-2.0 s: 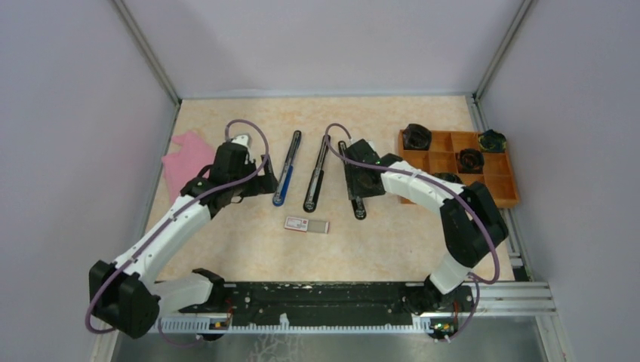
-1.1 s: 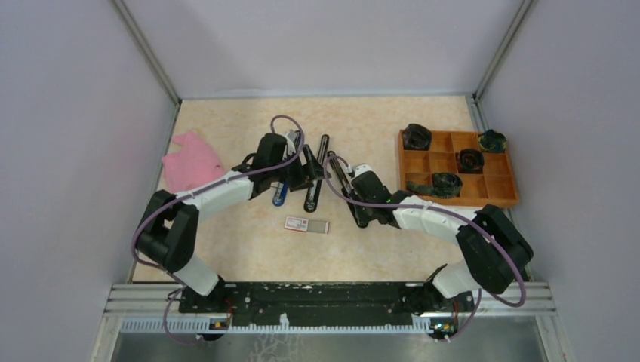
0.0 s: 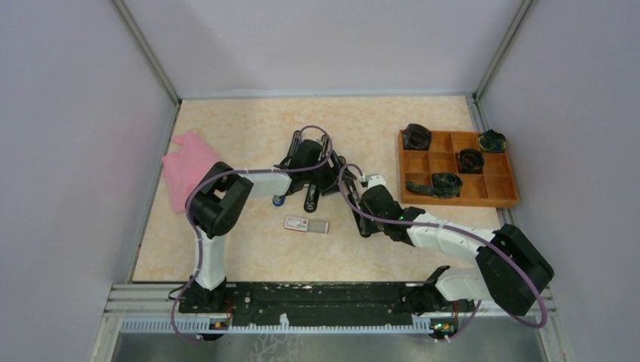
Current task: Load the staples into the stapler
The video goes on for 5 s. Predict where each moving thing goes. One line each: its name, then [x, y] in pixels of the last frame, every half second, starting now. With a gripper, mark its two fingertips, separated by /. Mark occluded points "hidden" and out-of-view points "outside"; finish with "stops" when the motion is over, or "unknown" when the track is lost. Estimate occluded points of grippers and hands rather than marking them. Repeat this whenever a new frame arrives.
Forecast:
robot's left gripper: [342, 188]/[355, 178] [346, 178]/[353, 172] [346, 165]/[352, 164] [343, 167]/[352, 171] [339, 173]/[350, 180] [338, 175]/[352, 184] [331, 187]/[350, 199] [323, 183]/[346, 193] [297, 193]/[320, 193] [287, 200]/[307, 196] [286, 203]/[307, 198]
robot's right gripper: [362, 223]/[366, 222] [361, 222]/[364, 221] [360, 221]/[363, 220] [357, 213]/[360, 212] [352, 207]/[355, 206] [348, 204]/[351, 202] [348, 204]/[351, 202] [348, 207]/[354, 204] [348, 206]/[362, 199] [345, 203]/[354, 198] [346, 202]/[352, 199]

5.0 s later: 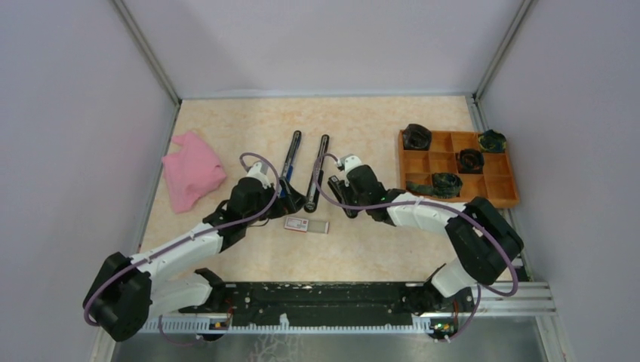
black stapler: [343, 197] [342, 193] [345, 191] [371, 179] hidden [374, 179] stops
black stapler: [317, 175] [317, 175] [317, 175] [317, 175] [317, 175] [317, 175] [318, 175] [324, 185] [332, 194] stops
robot's left gripper: [287, 203]/[307, 198] [288, 206]/[308, 200] [287, 205]/[307, 199] [281, 201]/[300, 194] [277, 202]/[296, 194] [274, 204]/[292, 195] [273, 205]/[291, 196] [287, 199]/[303, 188] [309, 186]/[322, 173] [318, 184]/[329, 172] [318, 173]/[328, 165]
robot's right gripper: [346, 202]/[352, 199] [344, 199]/[351, 196] [347, 196]/[353, 194] [369, 183]/[381, 182] [333, 185]/[352, 181] [304, 195]/[323, 190] [312, 196]/[320, 194] [336, 209]/[340, 207] [346, 218]/[350, 216] stops

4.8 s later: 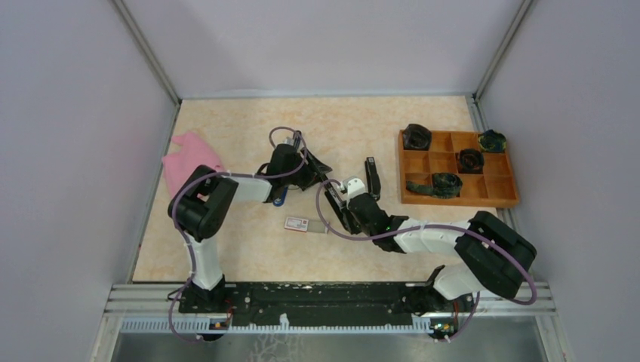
black stapler: [333, 196] [334, 193] [335, 197] [336, 200] [337, 203] [334, 205] [331, 205] [332, 204] [332, 203] [328, 199] [353, 185]
robot's left gripper: [319, 178]/[330, 168] [321, 165]/[331, 161] [328, 159]/[339, 162] [332, 170]/[345, 175] [335, 180]/[349, 186] [323, 183]/[343, 188] [287, 183]/[308, 178] [269, 197]/[290, 188] [267, 199]/[288, 190] stops
robot's right gripper: [345, 218]/[349, 216] [345, 216]/[348, 215] [342, 216]/[346, 214] [339, 213]/[343, 211] [337, 211]/[340, 209] [337, 212]/[341, 209] [332, 207]/[348, 198] [333, 204]/[346, 195] [335, 207]/[341, 202] [332, 204]/[338, 200] [354, 187]/[361, 185]

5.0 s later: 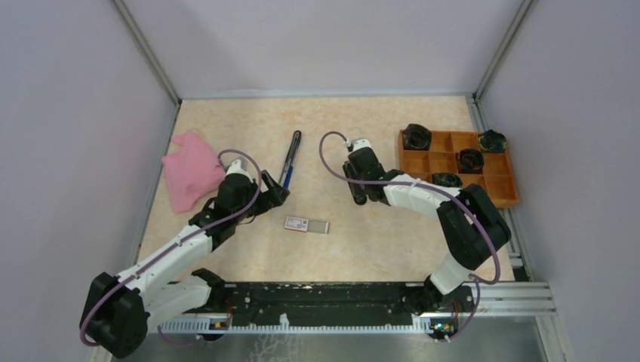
blue stapler: [287, 169] [287, 169] [287, 169] [287, 169] [301, 172] [321, 178] [324, 178] [324, 178] [325, 178] [323, 185] [319, 192]
robot's left gripper: [266, 200]/[287, 191] [262, 200]/[283, 190] [257, 206]/[278, 194] [269, 185]/[288, 177] [287, 193]/[296, 190] [319, 200]/[331, 197] [316, 205]/[334, 198] [288, 201]/[305, 189] [283, 200]/[300, 187] [290, 197]/[305, 183] [301, 186]/[311, 172]
robot's right gripper: [356, 186]/[363, 184] [343, 178]/[360, 175] [313, 184]/[331, 180] [323, 196]/[341, 192] [336, 197]/[355, 193] [345, 197]/[364, 193] [342, 197]/[361, 191] [328, 200]/[346, 193] [326, 199]/[337, 194] [333, 203]/[336, 202] [334, 210]/[337, 208]

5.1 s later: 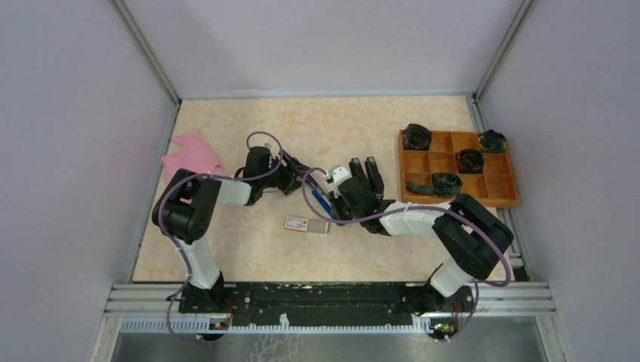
robot's left gripper: [303, 183]/[312, 170] [304, 174]/[310, 167] [302, 160]/[308, 157] [302, 161]/[309, 161] [303, 170]/[312, 173] [302, 177]/[313, 181] [299, 178]/[313, 184] [296, 181]/[316, 186] [294, 191]/[317, 197] [288, 197]/[312, 199] [268, 213]/[291, 206]
robot's right gripper: [333, 211]/[336, 209] [332, 211]/[335, 209] [330, 206]/[333, 205] [327, 210]/[330, 208] [325, 210]/[328, 208] [322, 208]/[324, 206] [316, 204]/[318, 202] [313, 202]/[316, 200] [312, 203]/[315, 201] [313, 204]/[317, 200] [318, 209]/[329, 198]

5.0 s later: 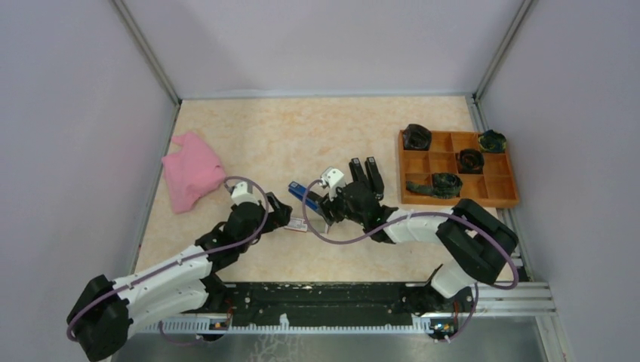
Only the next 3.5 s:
blue stapler: [308, 198] [308, 198] [307, 197] [316, 193] [332, 187] [345, 182] stops
robot's left gripper: [266, 214]/[289, 206] [257, 222]/[277, 210] [259, 224]/[278, 212] [259, 224]/[279, 212] [257, 209]/[276, 197] [232, 191]/[254, 181] [197, 199]/[222, 189] [201, 207]/[227, 195]
robot's right gripper: [317, 209]/[329, 198] [308, 200]/[318, 189] [313, 203]/[318, 198] [314, 202]/[320, 198] [344, 187]/[351, 185] [353, 168]/[377, 165] [416, 167]/[452, 171] [428, 178]/[464, 185]

